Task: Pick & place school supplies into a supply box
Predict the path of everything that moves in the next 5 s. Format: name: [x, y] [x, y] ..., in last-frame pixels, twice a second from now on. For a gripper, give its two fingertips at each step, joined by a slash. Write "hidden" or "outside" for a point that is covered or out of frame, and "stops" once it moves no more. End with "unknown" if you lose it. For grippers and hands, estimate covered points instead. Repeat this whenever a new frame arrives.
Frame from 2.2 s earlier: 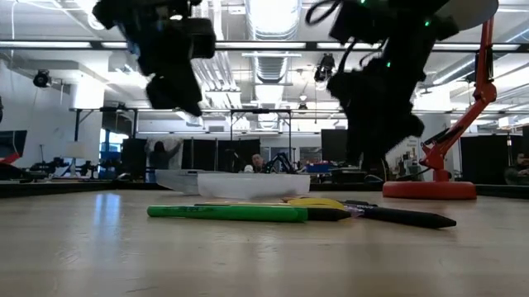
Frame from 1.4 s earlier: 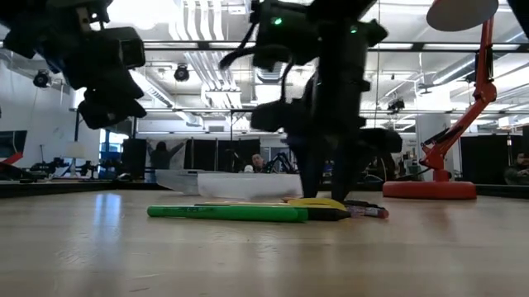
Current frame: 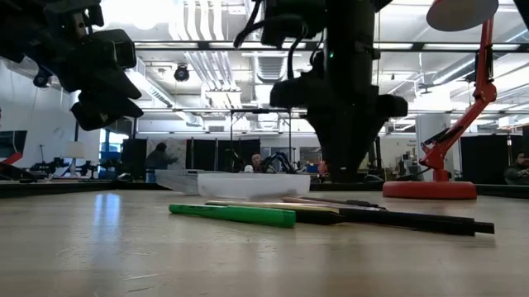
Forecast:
slim dark pen: [341, 202] [341, 202] [338, 202] [337, 202] [339, 203] [336, 202] [333, 203] [333, 203] [322, 196] [290, 163] [274, 157]
orange wooden pencil: [334, 206] [331, 205] [329, 205] [328, 205] [328, 205] [326, 205] [320, 205] stops
robot's left gripper: [140, 114]/[138, 99] [140, 114]/[138, 100] [140, 114]/[138, 100] [139, 115]/[138, 100] [141, 116]/[140, 102] [141, 116]/[140, 102] [141, 116]/[140, 102] [141, 116]/[140, 102] [141, 116]/[140, 102] [141, 116]/[141, 102] [149, 109]/[152, 92]
robot's right gripper: [336, 172]/[351, 171] [332, 201]/[346, 199] [317, 188]/[332, 187] [322, 196]/[335, 194] [323, 200]/[336, 198] [319, 207]/[333, 205] [314, 196]/[329, 195] [319, 212]/[330, 209] [315, 204]/[316, 204] [273, 132]/[273, 132] [277, 159]/[276, 158]

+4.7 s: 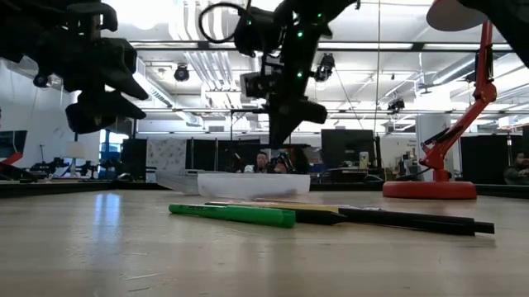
green highlighter: [232, 214] [232, 214] [232, 214] [232, 214] [232, 214] [232, 214] [231, 214] [214, 213] [175, 211] hidden hidden
slim dark pen: [276, 147] [272, 164] hidden hidden hidden hidden hidden hidden hidden hidden hidden
robot's left gripper: [143, 116]/[145, 100] [153, 108]/[157, 93] [155, 109]/[159, 93] [156, 108]/[159, 94] [148, 123]/[137, 111] [175, 165]/[156, 159] [226, 189]/[209, 188] [208, 233]/[189, 238] [156, 210]/[154, 210] [225, 90]/[226, 89] [247, 162]/[248, 161]
robot's right gripper: [273, 146]/[273, 146] [274, 165]/[273, 164] [264, 161]/[257, 155] [279, 157]/[290, 160] [321, 138]/[333, 138] [397, 107]/[407, 106] [445, 114]/[458, 114] [451, 128]/[461, 126] [454, 136]/[464, 133] [421, 130]/[432, 129] [377, 131]/[393, 132]

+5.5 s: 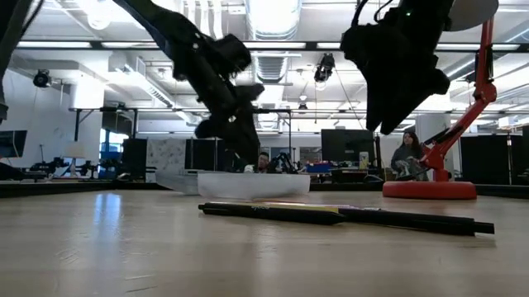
orange wooden pencil: [317, 205] [318, 205] [319, 205] [314, 204] [278, 151] hidden hidden hidden hidden hidden hidden
robot's left gripper: [252, 149]/[258, 144] [205, 98]/[208, 85] [183, 88]/[186, 72] [183, 88]/[186, 72] [180, 93]/[183, 78] [174, 95]/[177, 79] [176, 99]/[179, 84] [177, 121]/[178, 108] [204, 154]/[194, 147] [248, 171]/[235, 169] [238, 208]/[226, 211]
robot's right gripper: [371, 130]/[384, 134] [339, 157]/[348, 161] [317, 205]/[331, 202] [319, 242]/[322, 240] [273, 119]/[273, 119] [262, 154]/[263, 155] [253, 165]/[261, 171] [258, 103]/[271, 113] [353, 90]/[362, 97] [395, 114]/[404, 120] [391, 115]/[400, 120]

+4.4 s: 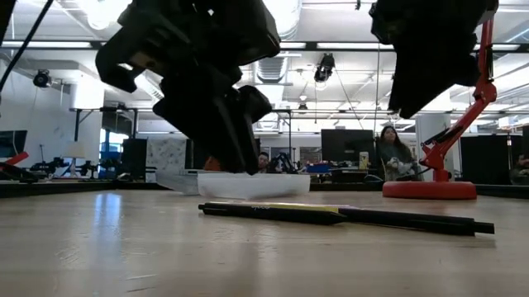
black click pen: [274, 214] [275, 213] [274, 213] [231, 166] [240, 146] [251, 162] hidden hidden hidden hidden hidden
purple pen: [303, 207] [303, 207] [303, 205] [303, 202] [303, 202] [303, 202] [303, 202] [303, 202] [303, 202] [296, 167] [283, 145]
robot's left gripper: [249, 169]/[236, 167] [235, 200]/[223, 202] [235, 220]/[225, 223] [202, 172]/[201, 171] [245, 130]/[246, 129] [250, 162]/[255, 159] [240, 119]/[249, 108] [204, 117]/[213, 104] [197, 115]/[205, 100] [196, 112]/[204, 97] [190, 103]/[197, 85]
robot's right gripper: [393, 111]/[402, 118] [392, 115]/[401, 121] [390, 115]/[399, 120] [390, 115]/[399, 120] [380, 112]/[391, 117] [374, 115]/[383, 121] [346, 143]/[346, 145] [315, 192]/[312, 189] [309, 218]/[307, 215] [305, 195]/[305, 196] [283, 139]/[283, 138]

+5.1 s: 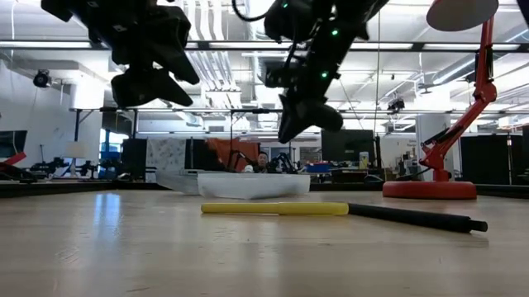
yellow highlighter: [275, 209] [275, 209] [275, 209] [275, 209] [275, 209] [273, 209] [254, 159] [243, 138] [245, 160] [246, 182] [246, 191]
robot's left gripper: [189, 102]/[195, 84] [190, 102]/[196, 84] [194, 101]/[195, 87] [219, 139]/[211, 129] [267, 189]/[260, 189] [253, 229]/[250, 231] [255, 137]/[255, 137] [252, 142]/[253, 141] [241, 158]/[245, 156] [242, 96]/[250, 87] [227, 66]/[237, 52]
robot's right gripper: [282, 142]/[281, 140] [267, 161]/[264, 158] [285, 135]/[285, 129] [376, 128]/[378, 129] [464, 151]/[464, 149] [469, 151]/[470, 149] [439, 151]/[448, 151] [382, 148]/[397, 153] [377, 147]/[392, 152] [376, 143]/[391, 149] [373, 192]/[403, 194]

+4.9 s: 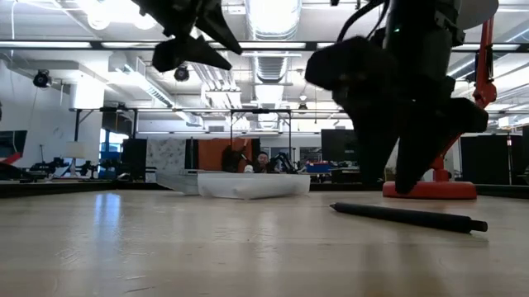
black click pen: [409, 217] [409, 217] [309, 145] [265, 140] hidden hidden hidden hidden hidden hidden hidden
translucent supply box with hinged lid: [235, 184] [235, 184] [235, 184] [235, 184] [235, 184] [235, 184] [235, 184] [237, 181] [246, 168] [254, 176] [255, 178]
robot's left gripper: [231, 66]/[240, 54] [183, 99]/[195, 90] [141, 118]/[153, 108] [140, 105]/[151, 96] [136, 117]/[147, 113] [156, 147]/[163, 142] [173, 177]/[173, 177] [185, 182]/[185, 182] [204, 152]/[204, 152] [233, 124]/[233, 124] [245, 136]/[245, 136]
robot's right gripper: [370, 184]/[399, 190] [384, 237]/[399, 233] [305, 152]/[306, 152] [266, 139]/[269, 141] [264, 139]/[272, 144] [280, 153]/[286, 155] [310, 180]/[310, 180] [304, 187]/[304, 187] [301, 188]/[301, 188] [288, 175]/[288, 175] [323, 159]/[323, 159]

